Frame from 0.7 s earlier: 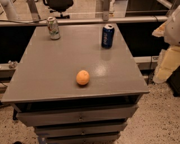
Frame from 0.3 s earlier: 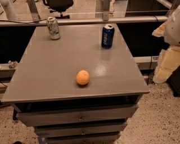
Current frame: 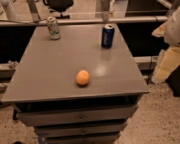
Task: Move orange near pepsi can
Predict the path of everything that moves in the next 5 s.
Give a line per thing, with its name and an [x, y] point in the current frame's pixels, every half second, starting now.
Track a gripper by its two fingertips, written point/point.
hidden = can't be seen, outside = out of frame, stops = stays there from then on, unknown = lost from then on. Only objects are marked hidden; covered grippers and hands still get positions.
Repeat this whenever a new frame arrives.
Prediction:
orange: [83, 78] [83, 78] [83, 78] [83, 78] [83, 78] [83, 78] [83, 78] [83, 77] [87, 74] [95, 67] [100, 64]
robot gripper with yellow fingers: [155, 81]/[153, 34] [134, 86]/[137, 42] [114, 90]/[122, 50] [98, 92]/[110, 57] [87, 91]/[104, 61] [78, 91]/[97, 62] [74, 88]/[88, 67] [75, 83]/[83, 71] [80, 77]/[86, 67] [88, 71]/[94, 61] [92, 68]/[99, 57]

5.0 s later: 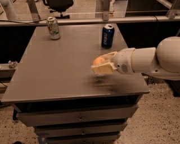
orange: [100, 64] [107, 59] [117, 48] [120, 41] [120, 40] [119, 43] [117, 45] stops
robot gripper with yellow fingers: [92, 68]/[99, 57] [100, 62]/[107, 52] [110, 52]/[116, 42] [114, 44]/[119, 36] [114, 43]/[120, 36] [113, 45]/[118, 38] [111, 47]/[117, 41] [112, 47]/[117, 40] [111, 50]/[124, 39] [114, 53]/[133, 37] [123, 53]/[143, 34]

